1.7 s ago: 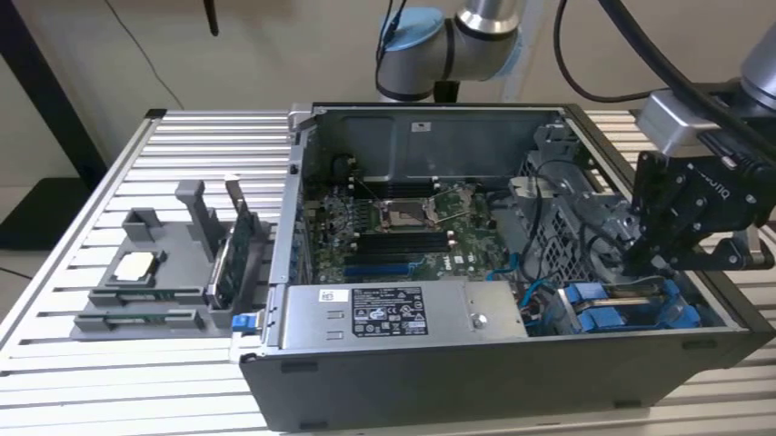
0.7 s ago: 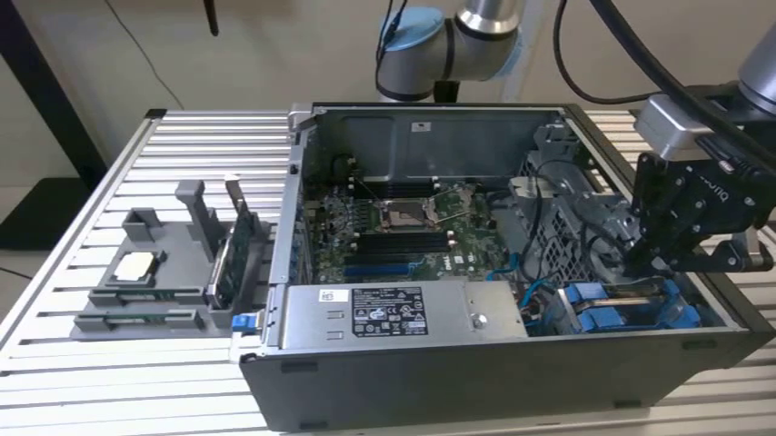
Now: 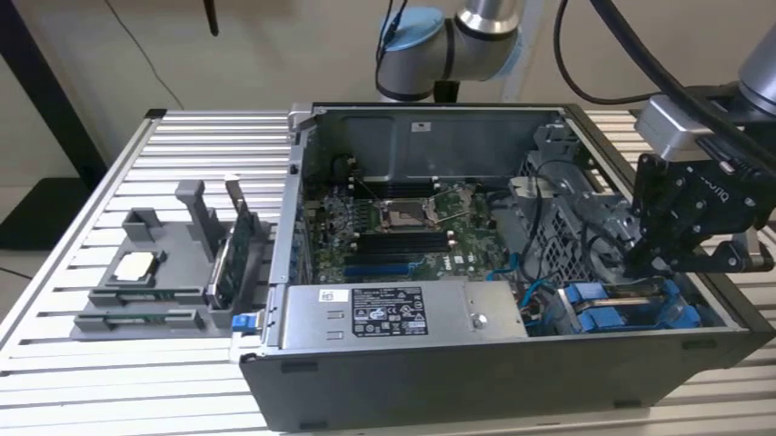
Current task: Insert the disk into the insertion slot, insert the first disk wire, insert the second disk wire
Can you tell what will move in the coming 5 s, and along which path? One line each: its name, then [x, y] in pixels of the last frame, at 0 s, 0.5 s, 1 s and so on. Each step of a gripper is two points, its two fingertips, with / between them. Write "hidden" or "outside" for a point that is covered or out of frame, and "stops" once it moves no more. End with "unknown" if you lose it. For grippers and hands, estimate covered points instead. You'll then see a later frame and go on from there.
black disk cable: [603, 237] [603, 237] [605, 237] [611, 241] [614, 243] stops
gripper: [635, 264]/[640, 272] [635, 265]/[640, 273] [637, 266]/[642, 274] [645, 267]/[651, 275] [644, 270]/[649, 278] [643, 273]/[648, 281] [642, 274]/[648, 282] [641, 276]/[646, 284] [639, 279]/[644, 286] [638, 274]/[647, 289] [645, 265]/[655, 279]

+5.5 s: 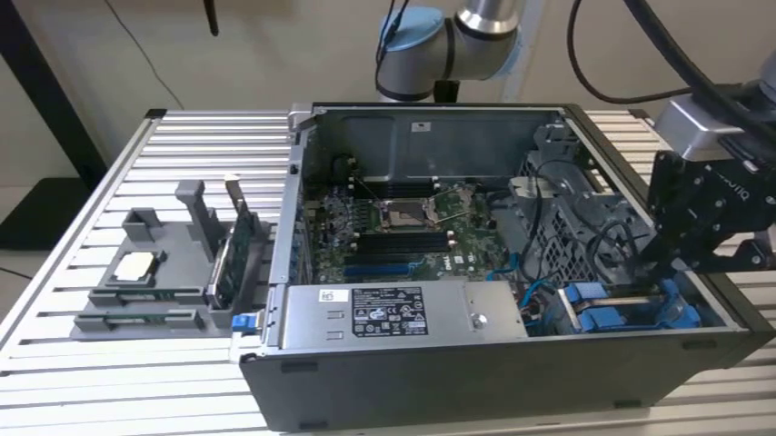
gripper: [650, 259]/[660, 273] [654, 252]/[665, 267] [657, 249]/[667, 264] [659, 246]/[670, 261] [659, 246]/[670, 261] [660, 246]/[671, 261] [664, 246]/[675, 260] [667, 245]/[678, 260] stops

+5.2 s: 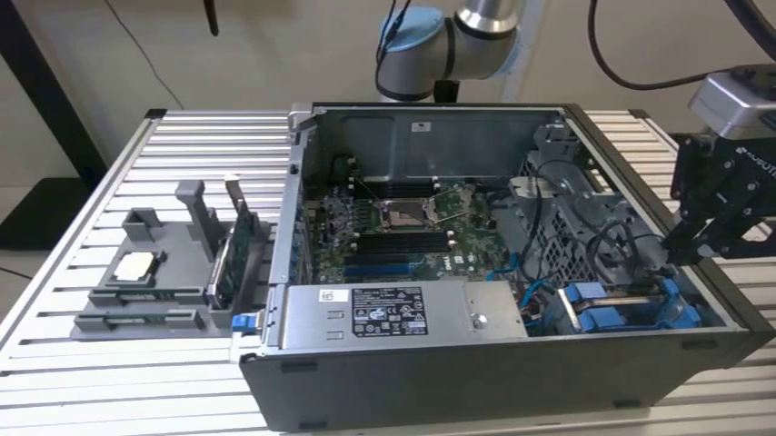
black disk cable: [620, 243] [620, 242] [621, 241] [622, 240] [622, 240] [622, 239] [622, 237] [624, 233] [625, 228] [627, 223] [629, 219]
gripper: [672, 247]/[683, 261] [671, 246]/[682, 260] [671, 246]/[679, 257] [673, 249]/[677, 254] [673, 249]/[677, 254] [673, 249]/[677, 254] [674, 246]/[678, 251] [675, 240]/[680, 245] [679, 231]/[683, 236] [682, 222]/[687, 227] [682, 217]/[686, 222]

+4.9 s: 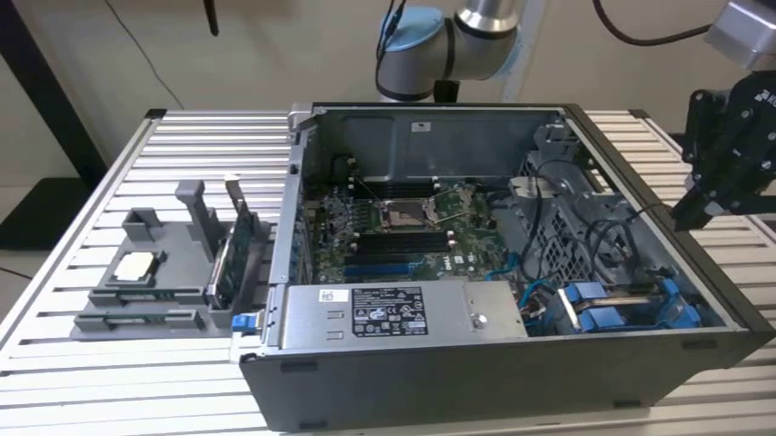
black disk cable: [629, 219] [628, 219] [626, 219] [625, 218] [621, 219] [615, 220] [610, 220] [602, 223] [597, 227] [594, 232] [593, 235]
gripper: [683, 217]/[687, 222] [678, 217]/[682, 222] [677, 217]/[681, 222] [676, 217]/[680, 223] [675, 218]/[679, 223] [668, 220]/[673, 226] [648, 228]/[652, 233] [635, 235]/[639, 241] [630, 242]/[633, 247] [625, 249]/[629, 254] [621, 255]/[624, 260]

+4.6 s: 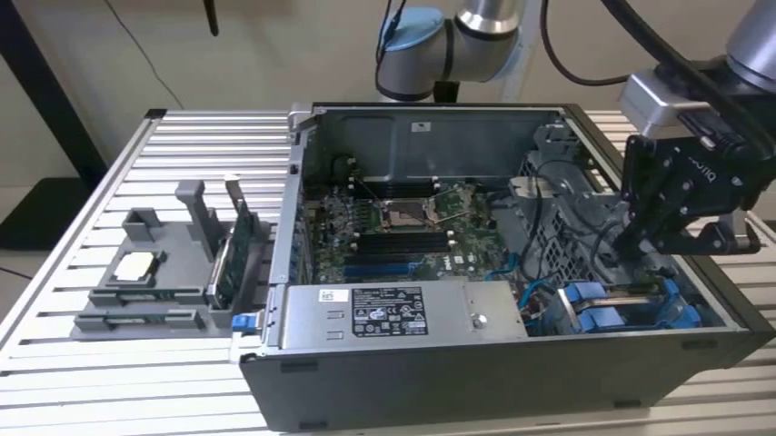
gripper: [624, 250]/[628, 255] [621, 256]/[624, 262] [622, 261]/[625, 266] [623, 262]/[626, 268] [623, 264]/[626, 269] [623, 267]/[626, 272] [625, 269]/[628, 275] stops

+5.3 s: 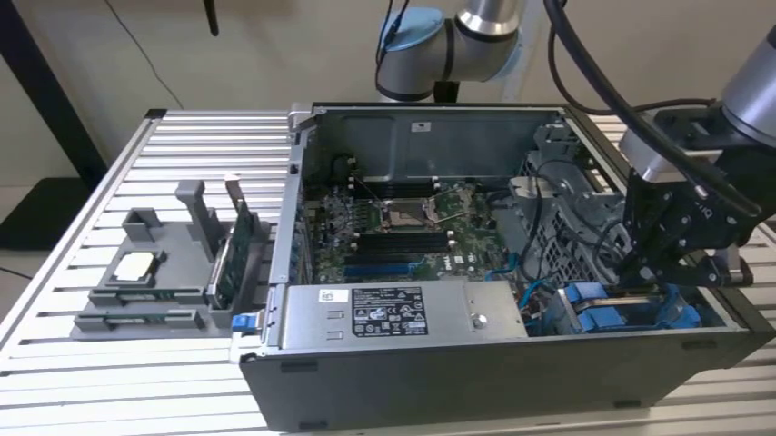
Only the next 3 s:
gripper: [627, 274]/[630, 279] [626, 275]/[629, 280] [623, 279]/[626, 284] [623, 272]/[630, 284] [634, 258]/[641, 270] [642, 247]/[650, 259] [649, 237]/[657, 249]

